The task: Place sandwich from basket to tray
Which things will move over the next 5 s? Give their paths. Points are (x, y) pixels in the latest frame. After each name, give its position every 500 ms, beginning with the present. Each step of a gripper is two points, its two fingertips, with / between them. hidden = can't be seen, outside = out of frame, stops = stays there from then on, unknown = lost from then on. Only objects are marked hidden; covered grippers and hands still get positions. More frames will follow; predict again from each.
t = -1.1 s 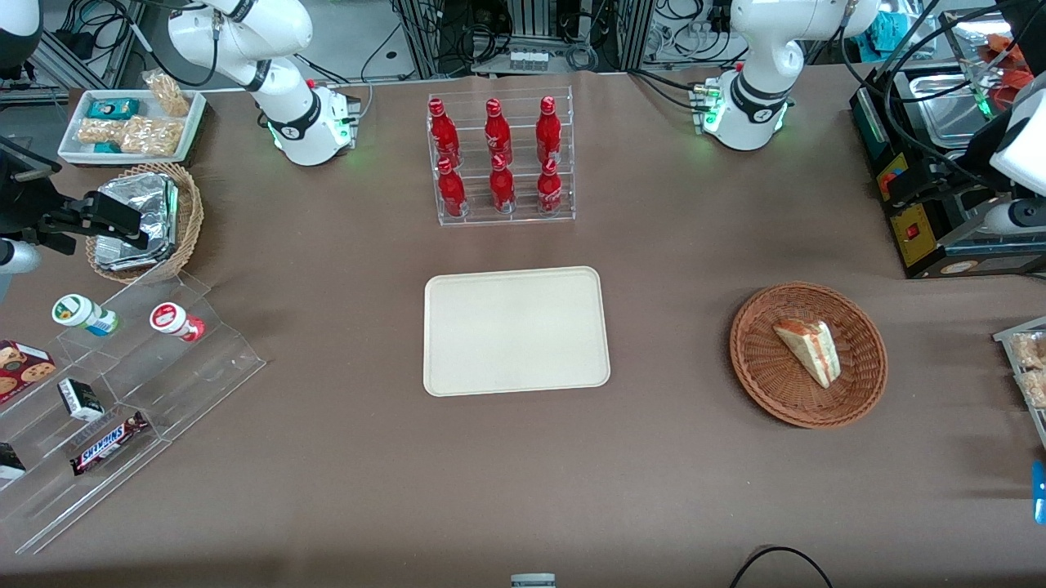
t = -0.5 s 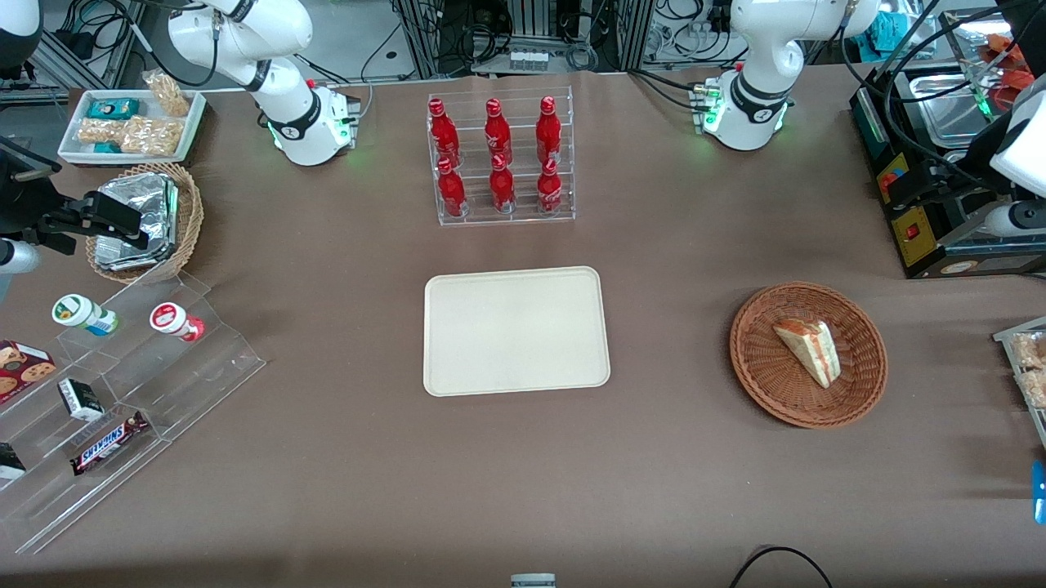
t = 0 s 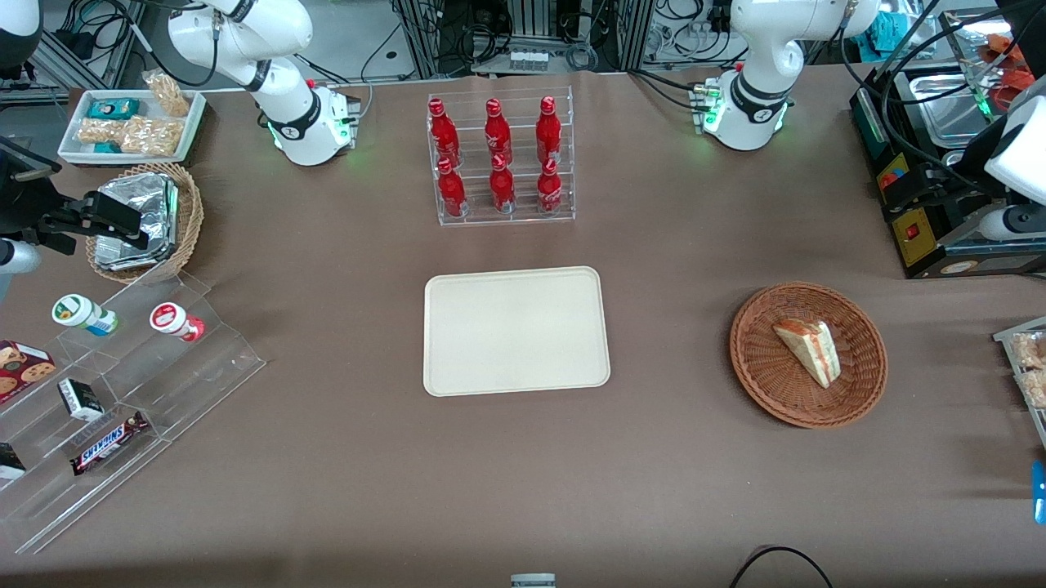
triangular sandwich: (809, 350) (809, 350) (809, 350) (809, 350) (809, 350) (770, 346) (702, 339) (634, 332) (538, 323) (521, 323) (517, 325)
gripper: (886, 217)/(956, 211) (875, 224)/(942, 219) (816, 293)/(870, 288) (804, 320)/(848, 306) (800, 353)/(831, 325) (791, 348)/(814, 331) (786, 322)/(794, 319) (655, 303)/(662, 303) (537, 302)/(543, 302) (513, 303)/(520, 302) (500, 306)/(532, 304)

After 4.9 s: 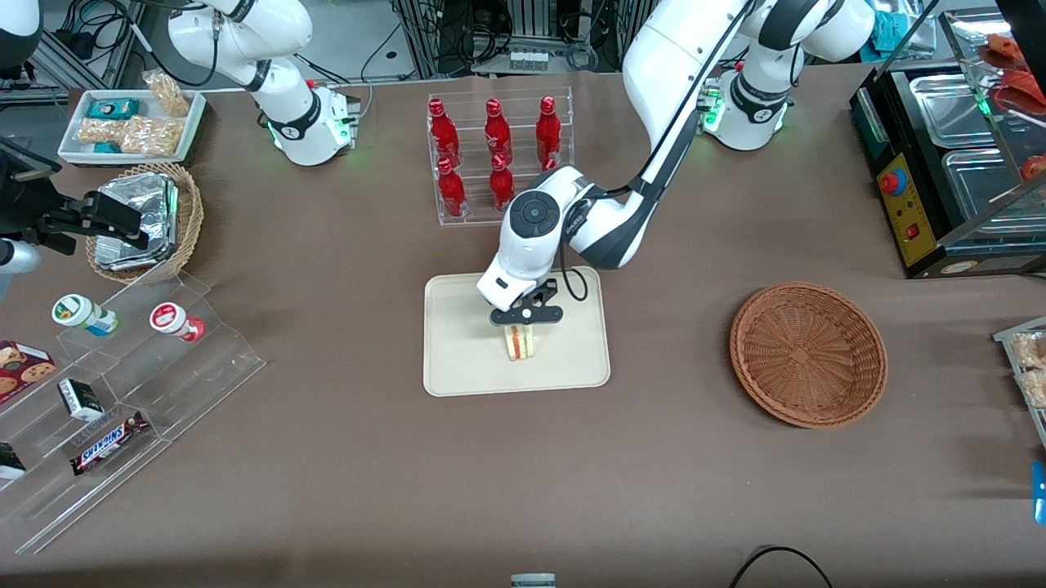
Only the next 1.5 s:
gripper: (503, 307)/(527, 305) (530, 293)/(578, 288) (616, 308)/(666, 302) (733, 285)/(792, 283)

